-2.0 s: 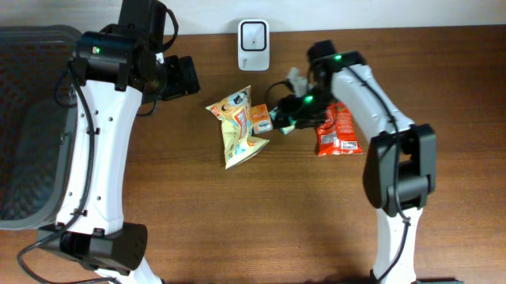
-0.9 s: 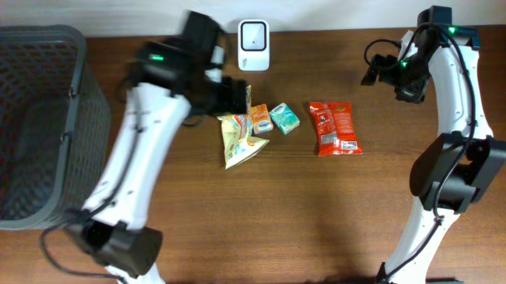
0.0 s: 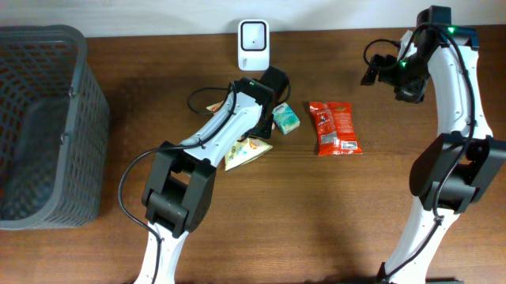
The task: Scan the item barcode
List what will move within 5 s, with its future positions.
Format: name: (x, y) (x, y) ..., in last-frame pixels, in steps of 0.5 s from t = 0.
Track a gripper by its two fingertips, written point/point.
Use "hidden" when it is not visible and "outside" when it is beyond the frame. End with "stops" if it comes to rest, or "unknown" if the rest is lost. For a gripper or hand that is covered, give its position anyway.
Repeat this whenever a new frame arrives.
pale yellow snack bag: (239, 129) (277, 124) (276, 117) (254, 118) (235, 114) (232, 113) (212, 122) (205, 127) (202, 128) (198, 126) (192, 135)
small orange tissue pack: hidden hidden hidden (272, 115) (262, 114) stops
small teal tissue pack: (285, 118) (300, 115) stops
robot's left gripper: (247, 134)/(247, 134) (268, 112)/(268, 112) (263, 124)/(265, 124) (240, 96)/(240, 96) (235, 119)/(235, 119) (237, 88)/(237, 88) (187, 97)/(187, 97) (190, 139)/(190, 139) (204, 104)/(204, 104) (197, 81)/(199, 81) (193, 143)/(193, 143)

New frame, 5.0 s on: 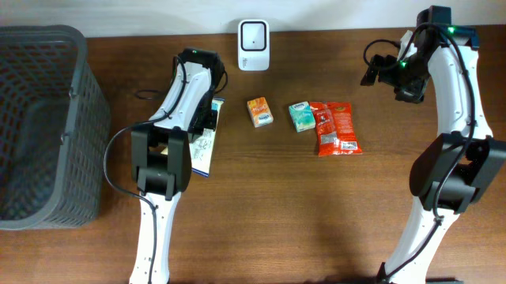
pale yellow snack bag: (192, 135) (188, 133) (196, 126) (206, 122) (214, 124) (210, 124) stops
small orange tissue pack: (260, 112) (260, 112) (260, 112) (260, 112) (260, 112) (260, 112) (259, 114) (256, 122) (252, 127) (250, 129) hidden
small teal tissue pack: (302, 116) (302, 116) (302, 116) (302, 116) (302, 116) (302, 116) (302, 116) (302, 116) (302, 116) (302, 116) (291, 119)
robot's left gripper: (193, 143)/(193, 143) (188, 128)/(188, 128) (184, 110)/(184, 110) (226, 118)/(226, 118) (202, 120)/(202, 120) (197, 89)/(197, 89) (252, 113)/(269, 113) (249, 133)/(249, 133) (259, 115)/(275, 117) (291, 122)/(311, 124) (284, 131)/(284, 131)

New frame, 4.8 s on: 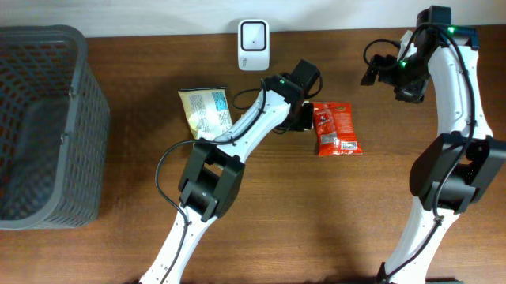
small teal tissue pack: (302, 116) (274, 123) (273, 123) (272, 123) (272, 122) (272, 122) (272, 122) (272, 122) (275, 120) (278, 118) hidden
robot's left gripper: (297, 126)/(300, 126) (256, 129)/(281, 131) (206, 77)/(245, 76) (206, 77)/(245, 76) (197, 75)/(236, 70) (144, 100)/(187, 90) (53, 125)/(93, 97) stops
robot's right gripper: (363, 83)/(394, 96) (363, 83)/(394, 96) (363, 83)/(394, 96) (345, 92)/(374, 106) (296, 104)/(327, 106) (297, 117)/(329, 118) (271, 114)/(302, 111) (268, 123)/(288, 117) (273, 122)/(278, 120) (287, 66)/(288, 66) (263, 35)/(263, 35)

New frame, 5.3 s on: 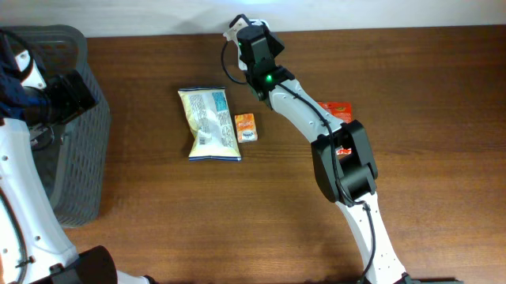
small orange tissue pack: (246, 128) (246, 128) (246, 128) (246, 128) (246, 128) (245, 128) (243, 128) (254, 121) (268, 121) (282, 124) (278, 117)
small teal tissue pack: hidden hidden (504, 134) (504, 145) stops
robot's right gripper: (264, 34)/(264, 33) (455, 62)/(455, 62) outside (433, 58)/(450, 83) (245, 121)/(268, 120) (235, 132)/(253, 125) (236, 130)/(247, 126) (244, 124)/(244, 124) (292, 123)/(299, 127) (288, 120)/(300, 121) (284, 120)/(284, 120)

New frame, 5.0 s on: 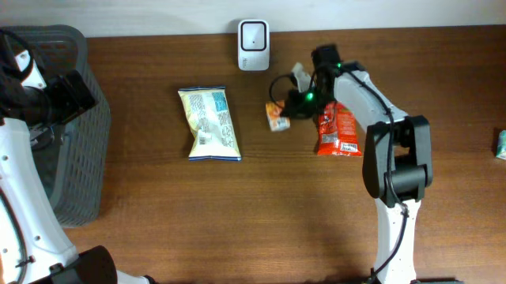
small orange tissue pack: (277, 116) (279, 36) hidden (458, 84) (484, 121) (484, 131) stops
red candy packet: (338, 129) (338, 129) (338, 129) (338, 129) (338, 129) (338, 129) (338, 129) (335, 125) (365, 106) (348, 113) (348, 113)
robot's right gripper: (283, 116)/(283, 116) (256, 22)/(256, 21) (295, 21)/(295, 21) (494, 93)/(495, 93) (491, 119)/(492, 120) (478, 96)/(499, 117) (327, 114)/(351, 117) (343, 129)/(345, 129) (370, 99)/(370, 99) (305, 118)/(335, 112) (328, 124)/(346, 117)

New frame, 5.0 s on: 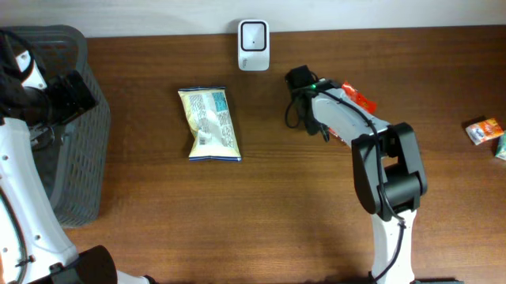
red candy packet: (348, 113) (317, 115) (285, 122) (297, 130) (304, 134) (303, 128) (278, 63) (263, 62) (262, 87) (275, 97) (304, 117)
robot's right gripper: (328, 124)/(346, 117) (314, 97)/(314, 97) (273, 95)/(273, 95) (344, 117)/(362, 119) (302, 142)/(319, 122) (308, 136)/(310, 132) (283, 52)/(283, 52) (258, 34)/(258, 34) (250, 61)/(283, 62) (266, 83)/(276, 88) (359, 92)/(359, 92)

